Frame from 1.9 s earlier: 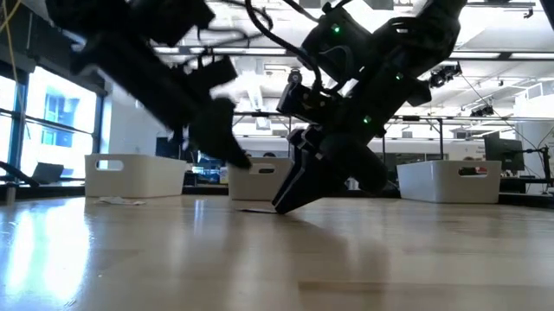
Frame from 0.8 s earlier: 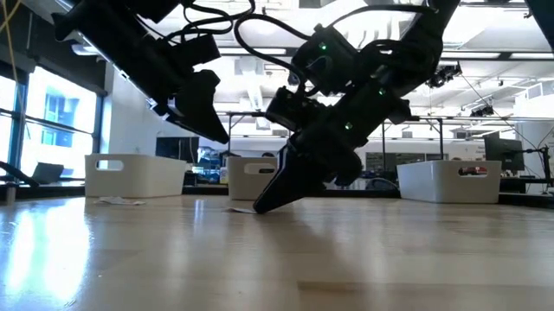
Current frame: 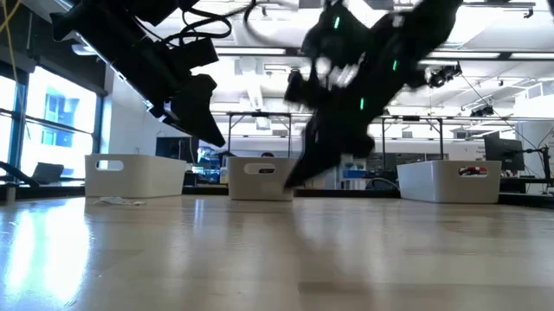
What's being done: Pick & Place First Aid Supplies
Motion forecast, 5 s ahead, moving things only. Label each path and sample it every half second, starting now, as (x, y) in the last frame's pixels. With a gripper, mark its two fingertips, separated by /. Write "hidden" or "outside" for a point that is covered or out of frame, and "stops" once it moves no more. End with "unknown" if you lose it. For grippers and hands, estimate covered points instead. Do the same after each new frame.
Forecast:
white flat bandage packet: (282, 189) (387, 120) (406, 136) (425, 151) (436, 161) hidden hidden hidden hidden hidden hidden
white flat bandage packet: (123, 202) (123, 202) (123, 202) (123, 202) (123, 202) (123, 202) (126, 203) (162, 205) (205, 206) (213, 206) (213, 207)
robot's left gripper: (211, 138)/(220, 142) (205, 145)/(214, 148) (206, 145)/(215, 148) (205, 147)/(213, 150) (141, 154)/(143, 158) (105, 173)/(111, 181) (97, 187)/(102, 195) (136, 199)/(140, 203) (176, 207)/(182, 211) (183, 203)/(187, 208) (184, 203)/(188, 208)
robot's right gripper: (282, 190)/(282, 190) (385, 118)/(385, 118) (436, 143)/(436, 143) (443, 171)/(444, 170) (411, 137)/(418, 136) (353, 91)/(358, 94) (352, 86)/(357, 89) (351, 86)/(355, 90) (308, 116)/(305, 118) (220, 192)/(219, 182) (221, 210)/(220, 203)

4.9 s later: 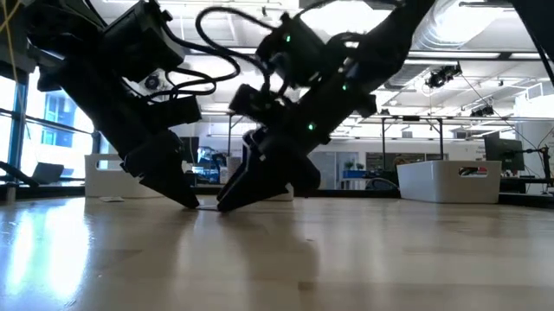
white flat bandage packet: (213, 206) (212, 207) (211, 207) (234, 207) (240, 206) (240, 206) (229, 206) (235, 198) (284, 173) (351, 139) (418, 105)
robot's left gripper: (184, 203)/(188, 208) (185, 202)/(188, 208) (188, 165)/(190, 165) (186, 160)/(188, 161) (188, 157)/(191, 158) (188, 156)/(192, 158) (188, 157)/(192, 158) (187, 157)/(191, 159) (185, 158)/(189, 160) (189, 153)/(194, 155) (188, 154)/(193, 156)
robot's right gripper: (218, 204)/(218, 196) (228, 216)/(229, 212) (235, 218)/(235, 216) (247, 201)/(247, 201) (240, 183)/(240, 183) (219, 197)/(223, 194) (225, 223)/(226, 221) (228, 222)/(228, 222) (265, 122)/(265, 122) (342, 88)/(342, 88) (409, 106)/(409, 106)

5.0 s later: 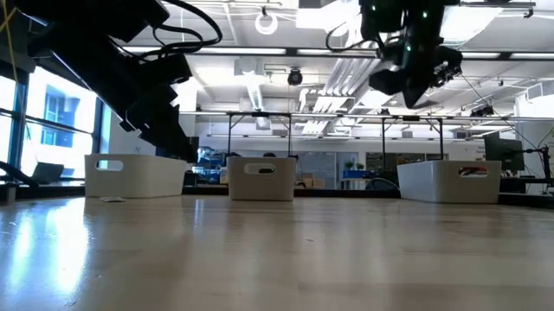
white flat bandage packet: (418, 105) (422, 129) (425, 153) hidden hidden hidden hidden hidden hidden hidden hidden
small white wrapped packet: (112, 200) (112, 200) (112, 200) (112, 200) (112, 200) (131, 200) (178, 204) (200, 206) (200, 206) (201, 206) (211, 200)
robot's left gripper: (188, 154)/(193, 156) (188, 154)/(193, 156) (188, 153)/(194, 156) (146, 169)/(152, 172) (110, 173)/(129, 176) (127, 196)/(144, 200) (174, 200)/(186, 196) (206, 186)/(201, 177) (174, 193)/(176, 193) (177, 205)/(177, 210) (179, 201)/(179, 206)
robot's right gripper: (409, 106)/(409, 106) (437, 160)/(437, 160) (428, 165)/(435, 162) (381, 124)/(388, 122) (358, 115)/(365, 114) (357, 114)/(363, 113) (354, 113)/(360, 113) (290, 77)/(290, 83) (222, 171)/(230, 176) (209, 204)/(219, 204) (225, 218)/(226, 218)

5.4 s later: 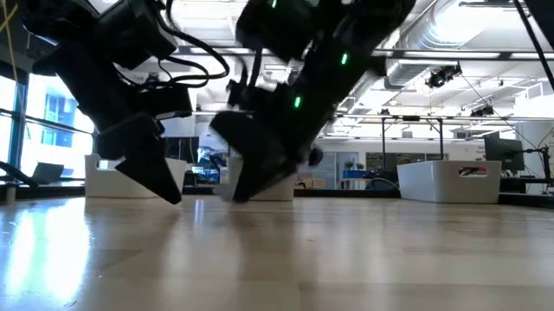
small white wrapped packet: (229, 194) (325, 139) (407, 110) (448, 136) (447, 160) hidden hidden hidden hidden hidden hidden
robot's left gripper: (176, 194)/(176, 197) (176, 194)/(176, 197) (178, 191)/(180, 194) (183, 189)/(184, 191) (186, 187)/(187, 189) (206, 174)/(204, 174) (213, 167)/(212, 167) (212, 167)/(210, 165) (202, 157)/(199, 155) (204, 151)/(201, 149) (180, 131)/(171, 124)
robot's right gripper: (237, 199)/(237, 199) (353, 124)/(353, 124) (413, 109)/(413, 108) (449, 138)/(449, 138) (447, 164)/(450, 164) (434, 143)/(440, 143) (402, 103)/(402, 103) (431, 74)/(431, 74) (447, 59)/(446, 59) (445, 67)/(444, 68) (445, 68)/(444, 69)

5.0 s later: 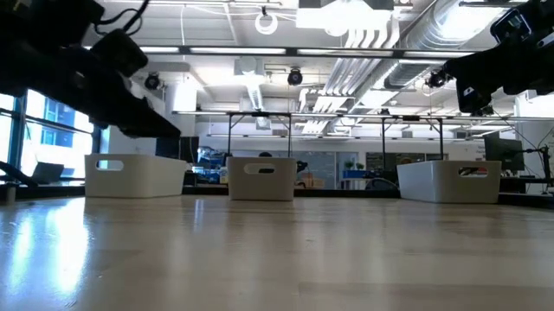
robot's left gripper: (180, 131)/(171, 124) (178, 128)/(170, 119) (171, 102)/(165, 94) (149, 70)/(138, 59) (148, 78)/(138, 68) (139, 73)/(123, 62) stops

